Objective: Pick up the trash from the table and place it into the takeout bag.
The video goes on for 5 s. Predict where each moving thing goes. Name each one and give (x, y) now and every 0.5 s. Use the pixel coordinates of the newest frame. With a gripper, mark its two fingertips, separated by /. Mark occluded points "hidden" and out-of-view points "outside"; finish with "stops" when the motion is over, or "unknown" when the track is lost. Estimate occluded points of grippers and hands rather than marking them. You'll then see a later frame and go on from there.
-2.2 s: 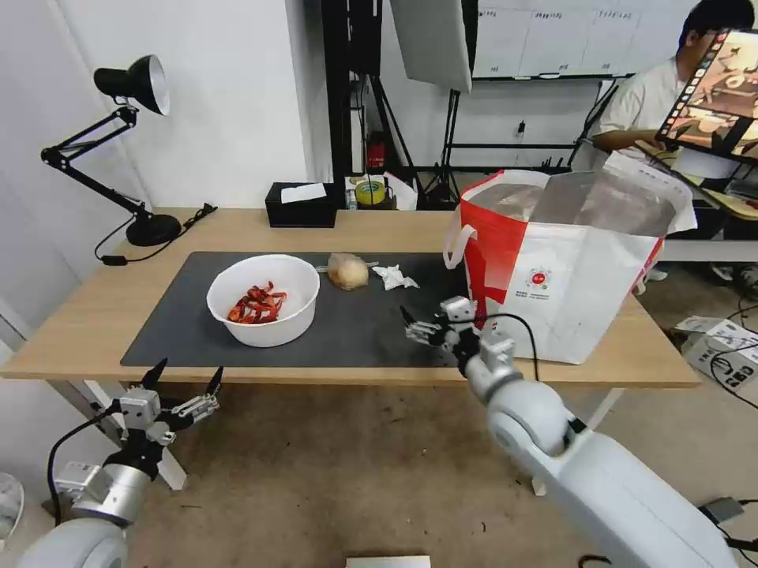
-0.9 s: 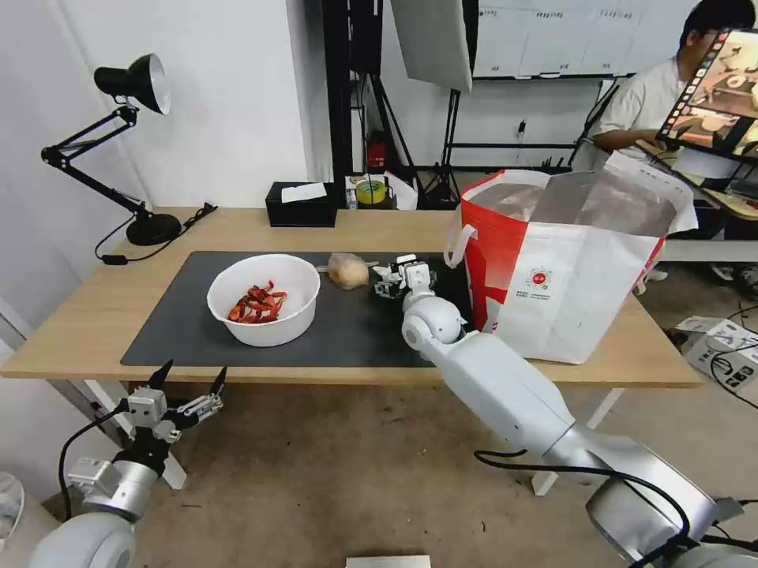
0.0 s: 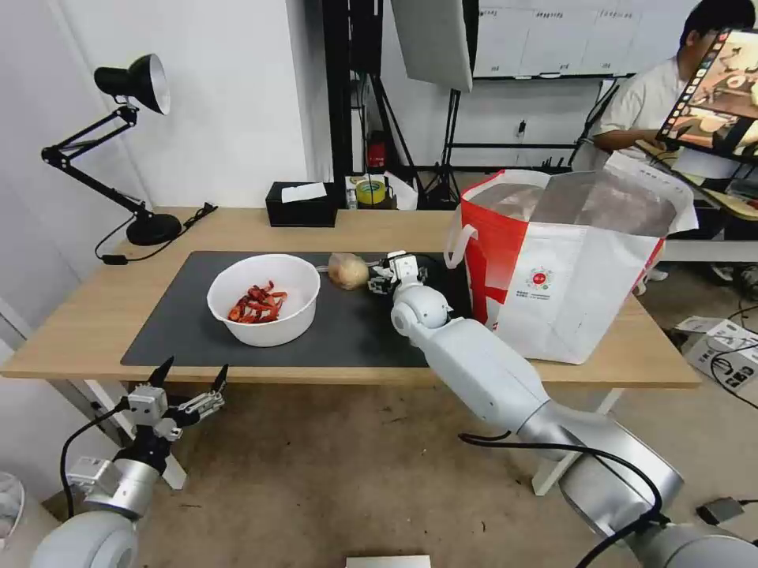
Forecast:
crumpled white tissue: (392, 276) (392, 276) (391, 272) (394, 260) (398, 248) (417, 226) (501, 173) (578, 166) (576, 172) hidden hidden
small plastic bag with beige food: (347, 271) (347, 271) (352, 271) (356, 271) (359, 270) stops
white bowl with red shells: (264, 299) (264, 299) (269, 298) (273, 298) (277, 297) stops
dark gray desk mat: (327, 308) (327, 308) (332, 308) (336, 307) (340, 307) stops
robot's left gripper: (173, 360)/(226, 366) (173, 359)/(227, 364) (166, 357)/(221, 363) (170, 358)/(225, 364) (175, 359)/(229, 365) (176, 356)/(230, 363) (177, 354)/(232, 361) (185, 354)/(240, 362) stops
robot's right gripper: (414, 268)/(376, 277) (417, 271)/(380, 279) (406, 279)/(387, 282) (402, 280)/(402, 280) (397, 267)/(396, 267) (402, 239)/(402, 239) (501, 174)/(501, 174) (577, 177)/(577, 177) (597, 175)/(564, 178) (604, 175)/(539, 179) (538, 196)/(479, 210)

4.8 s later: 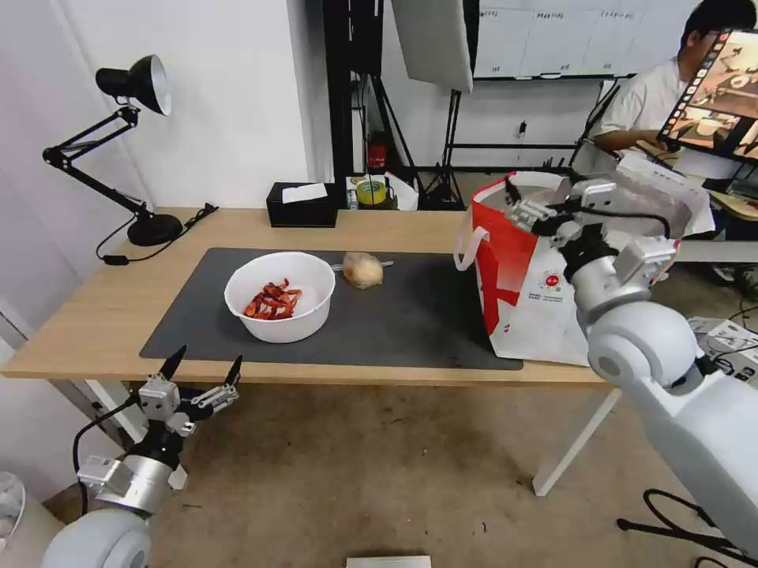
robot's left gripper: (186, 349)/(241, 357) (183, 350)/(238, 358) (181, 360)/(237, 368) (175, 374)/(231, 381) (171, 376)/(227, 383) (172, 376)/(228, 384) (168, 376)/(225, 383) (166, 377)/(223, 383) (165, 379)/(222, 385) (160, 380)/(217, 386) (159, 386)/(216, 392)
robot's right gripper: (573, 171)/(509, 180) (508, 247)/(454, 268) (509, 325)/(455, 344) (514, 385)/(461, 396) (508, 389)/(455, 400) (501, 378)/(449, 391) (477, 303)/(428, 322) (437, 240)/(393, 254) (398, 238)/(357, 246) (390, 253)/(353, 263) (386, 264)/(350, 276)

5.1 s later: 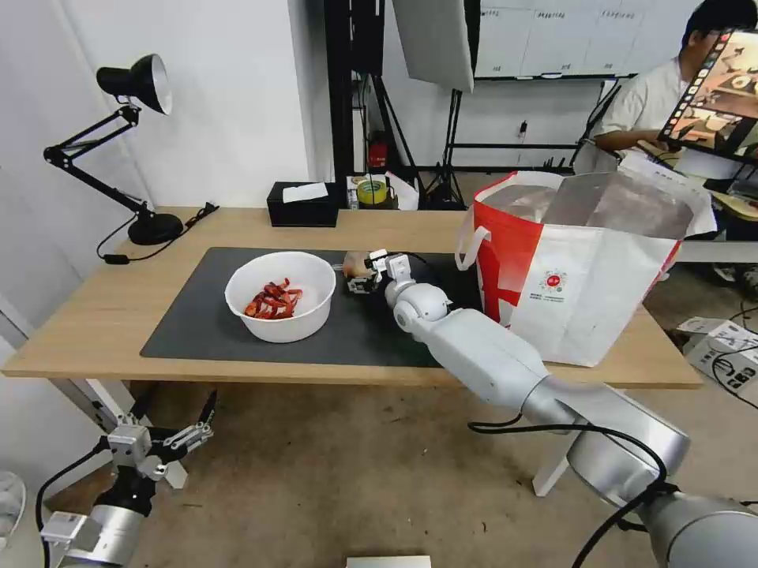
small plastic bag with beige food: (362, 270) (363, 265) (378, 254) (428, 220) (507, 178) (578, 159) (578, 173) hidden hidden hidden hidden
robot's left gripper: (157, 386)/(215, 392) (158, 387)/(216, 394) (162, 385)/(220, 392) (178, 388)/(234, 396) (187, 385)/(243, 394) (197, 384)/(251, 394) (198, 383)/(253, 393) (200, 380)/(255, 391) (198, 379)/(253, 390) (191, 376)/(247, 388) (188, 378)/(244, 390)
robot's right gripper: (384, 264)/(350, 277) (376, 272)/(359, 278) (379, 252)/(376, 254) (437, 225)/(433, 226) (521, 160)/(516, 161) (578, 170)/(573, 170) (593, 181)/(561, 183) (618, 183)/(553, 188) (605, 177)/(539, 181) (564, 228)/(504, 239) (545, 323)/(489, 334)

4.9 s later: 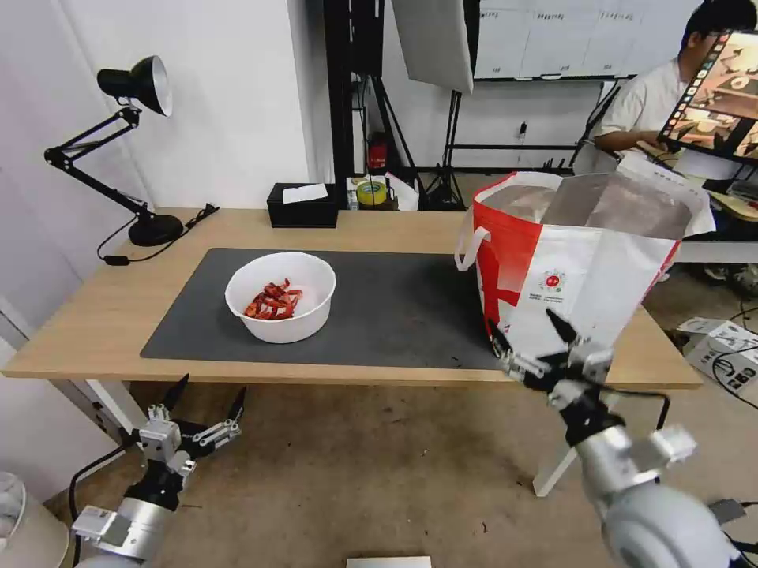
robot's left gripper: (188, 378)/(244, 389) (182, 383)/(238, 394) (181, 385)/(238, 395) (178, 357)/(234, 368) (172, 302)/(227, 314) (177, 271)/(229, 282) (190, 283)/(234, 283) (193, 298)/(235, 287) (206, 300)/(248, 288) (204, 301)/(247, 288) (211, 302)/(253, 290)
robot's right gripper: (547, 311)/(491, 321) (531, 366)/(477, 377) (525, 383)/(472, 394) stops

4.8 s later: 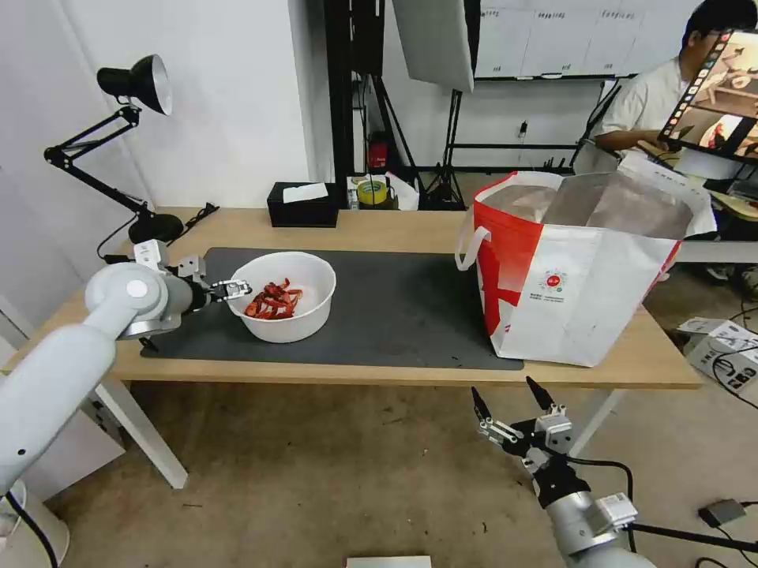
white bowl with red shells: (281, 297) (278, 295) (276, 292) (295, 280) (338, 253) (418, 206) (497, 159) (541, 151) (561, 170) (578, 185) hidden
robot's left gripper: (210, 301)/(252, 288) (215, 305)/(250, 295) (229, 304)/(239, 301) (253, 290)/(253, 290) (281, 248)/(282, 248) (360, 175)/(361, 175) (440, 139)/(440, 139) (493, 147)/(493, 147) (498, 154)/(498, 154) (518, 175)/(518, 175) (516, 191)/(533, 192)

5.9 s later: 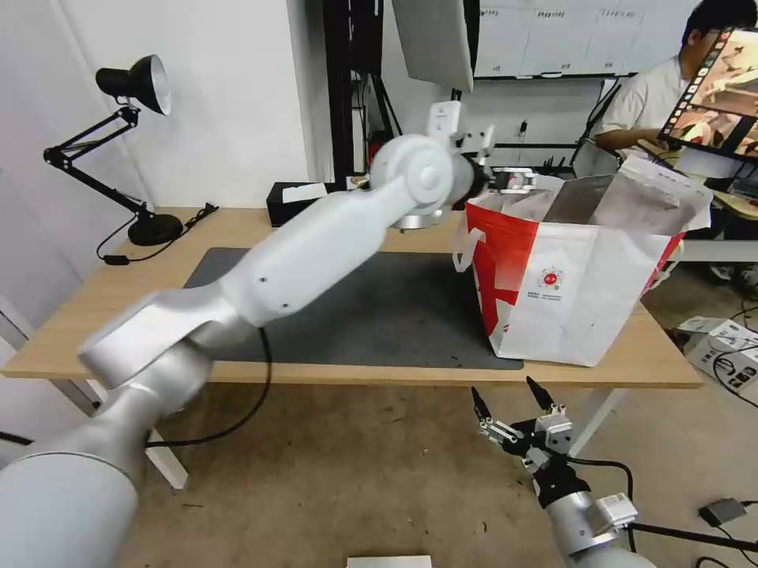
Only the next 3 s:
robot's left gripper: (473, 179)/(530, 180) (400, 190)/(449, 194) (351, 200)/(397, 210) (265, 257)/(310, 275) (207, 309)/(257, 322) (169, 342)/(223, 346) (164, 352)/(218, 354)

